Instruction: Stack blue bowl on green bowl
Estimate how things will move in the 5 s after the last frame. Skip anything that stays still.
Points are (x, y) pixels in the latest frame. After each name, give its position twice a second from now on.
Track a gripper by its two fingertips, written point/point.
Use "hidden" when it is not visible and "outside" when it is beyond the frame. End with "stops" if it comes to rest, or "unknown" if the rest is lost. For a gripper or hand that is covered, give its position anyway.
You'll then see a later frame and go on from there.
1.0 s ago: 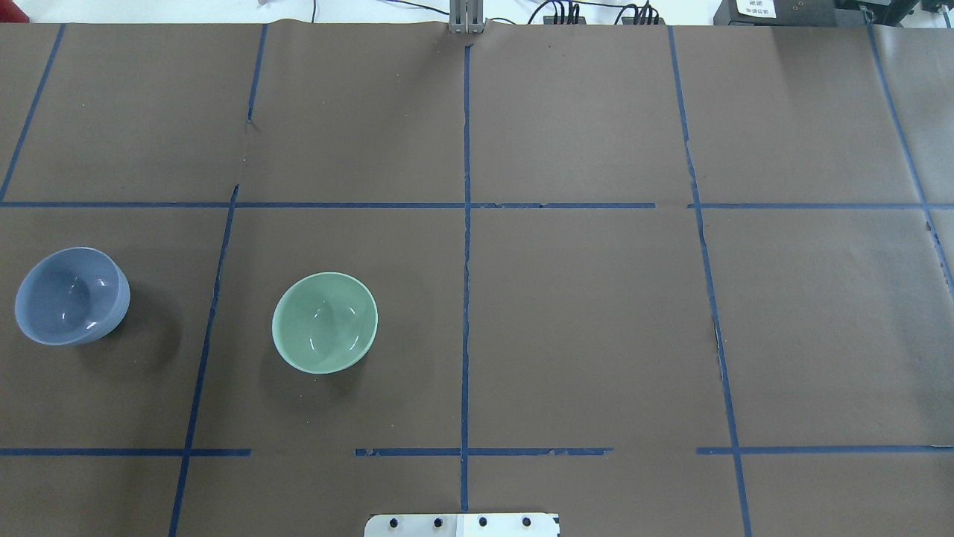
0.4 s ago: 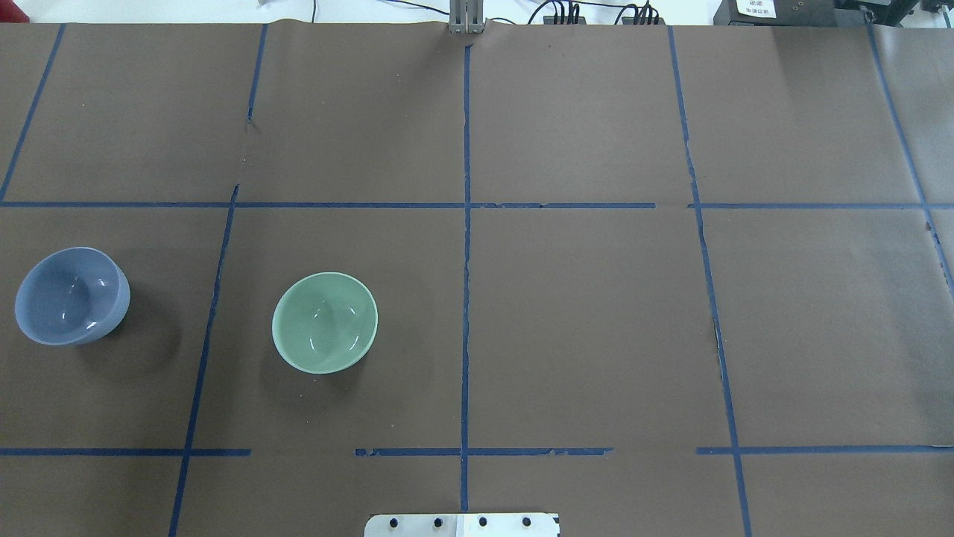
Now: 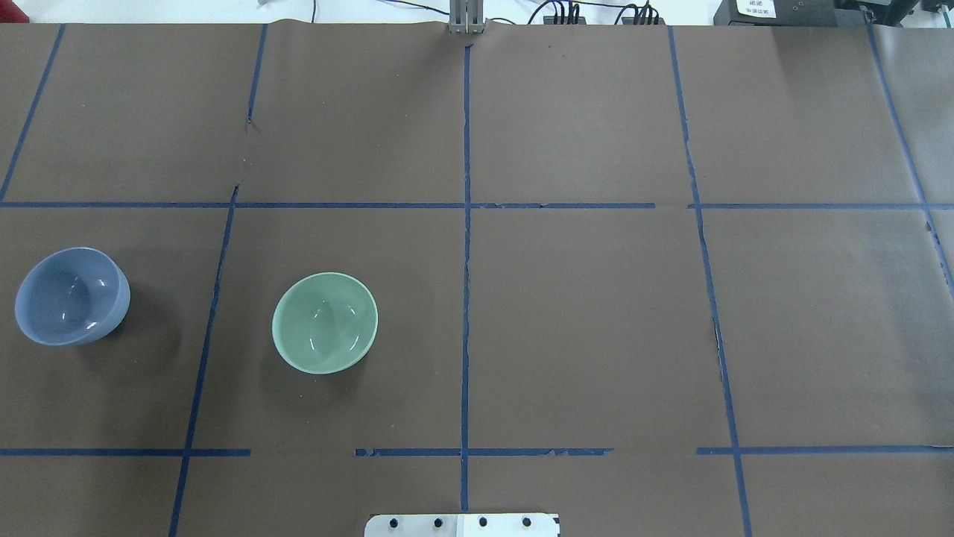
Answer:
blue bowl: (73, 297) (73, 297) (73, 297) (74, 296) (90, 286) (182, 276) (273, 295) (314, 302) (324, 316) stops
black robot gripper: outside (16, 277)/(3, 280) (25, 286)/(13, 289) (33, 289)/(24, 292) (44, 277)/(35, 280) (133, 278)/(124, 281) (224, 304)/(215, 307) (269, 313)/(261, 316) (280, 327)/(271, 330) (277, 322)/(262, 325) (241, 282)/(228, 283)

